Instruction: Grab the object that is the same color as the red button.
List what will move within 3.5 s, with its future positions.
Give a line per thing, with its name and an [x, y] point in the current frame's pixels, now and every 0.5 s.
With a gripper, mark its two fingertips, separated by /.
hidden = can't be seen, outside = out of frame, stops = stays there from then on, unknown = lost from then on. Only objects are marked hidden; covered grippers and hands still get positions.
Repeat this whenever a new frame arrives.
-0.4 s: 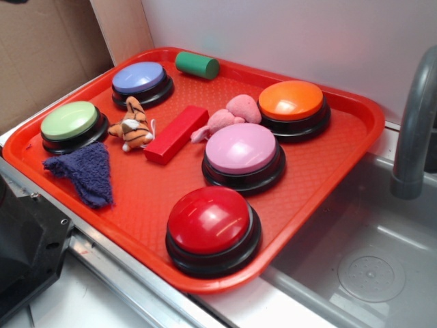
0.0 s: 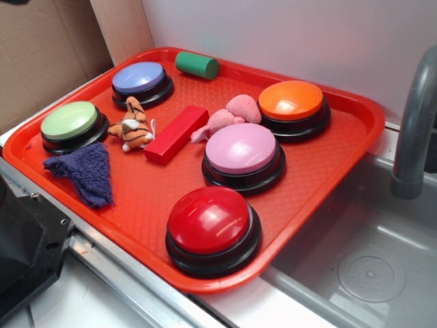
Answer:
red rectangular block: [177, 135] [177, 135] [177, 135] [177, 135] [175, 134] [170, 136] [156, 138] [143, 93]
robot's right gripper: outside/[24, 5] [74, 22]/[113, 33] [156, 69]/[198, 82] [174, 97]/[214, 110] [173, 112]/[212, 121] [178, 121]/[208, 127] [171, 113]/[200, 123] [158, 56]/[186, 71]

